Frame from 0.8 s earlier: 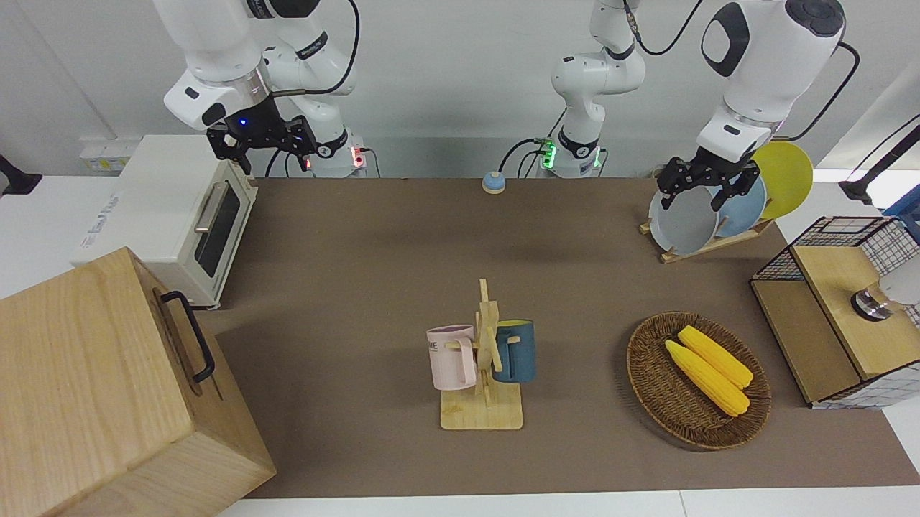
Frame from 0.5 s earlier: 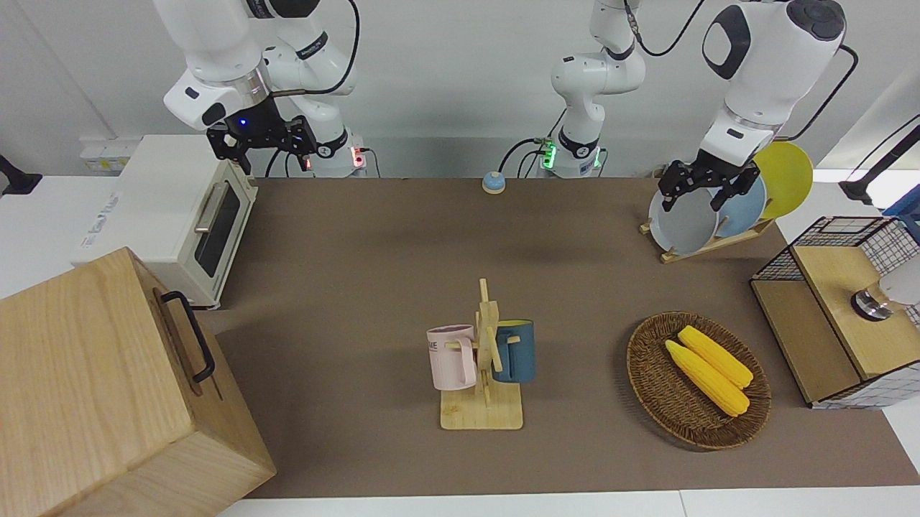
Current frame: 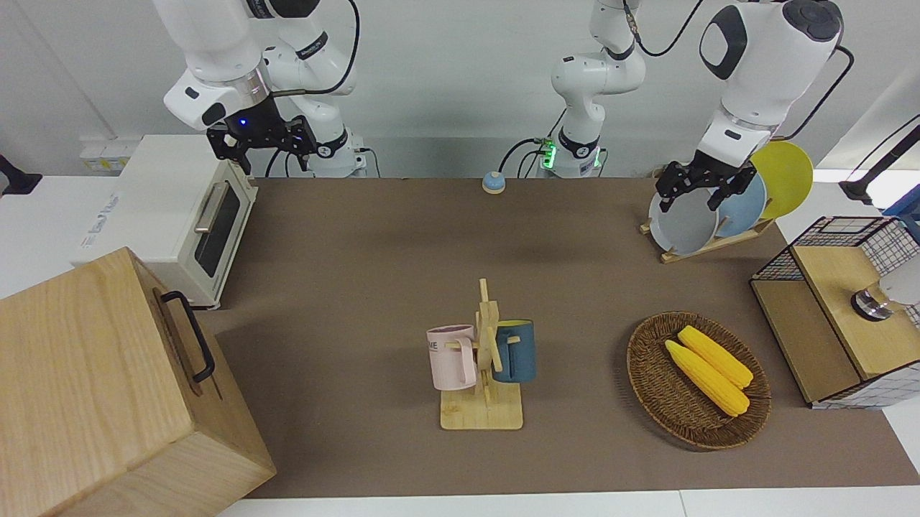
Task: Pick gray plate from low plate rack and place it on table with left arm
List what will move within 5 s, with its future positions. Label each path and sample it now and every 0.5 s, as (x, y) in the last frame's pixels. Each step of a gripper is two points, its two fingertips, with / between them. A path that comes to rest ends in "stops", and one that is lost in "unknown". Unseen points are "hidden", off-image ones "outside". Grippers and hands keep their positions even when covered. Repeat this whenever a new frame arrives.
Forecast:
gray plate: (683, 217) (683, 217) (683, 217) (683, 217) (683, 217) (683, 217) (683, 217) (683, 217) (684, 216) (691, 205) (702, 190)
robot's left gripper: (665, 210)/(709, 208) (663, 209)/(706, 206) (679, 194)/(721, 187) (709, 187)/(747, 176) (698, 188)/(734, 177) (687, 198)/(721, 187) (685, 202)/(718, 192) (695, 204)/(708, 200) (703, 203)/(709, 201) (712, 192)/(717, 190) (726, 172)/(732, 170)

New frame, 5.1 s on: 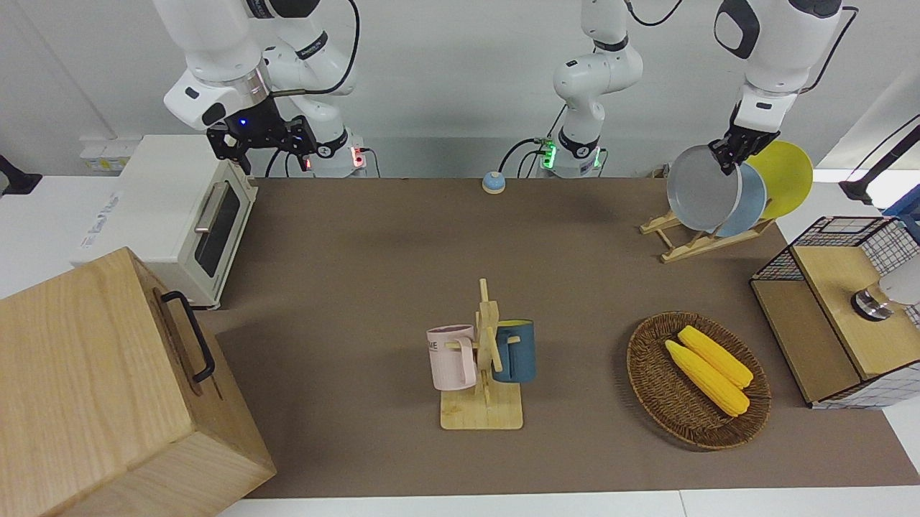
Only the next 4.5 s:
gray plate: (703, 188) (654, 199) (609, 204) (594, 217) (575, 227) (572, 235) stops
robot's left gripper: (726, 172)/(731, 170) (682, 187)/(687, 186) (635, 197)/(640, 198) (619, 216)/(623, 217) (597, 226)/(602, 228) (593, 225)/(610, 232) (625, 227)/(650, 234) (673, 220)/(711, 220) (686, 207)/(730, 206) (672, 203)/(715, 199)

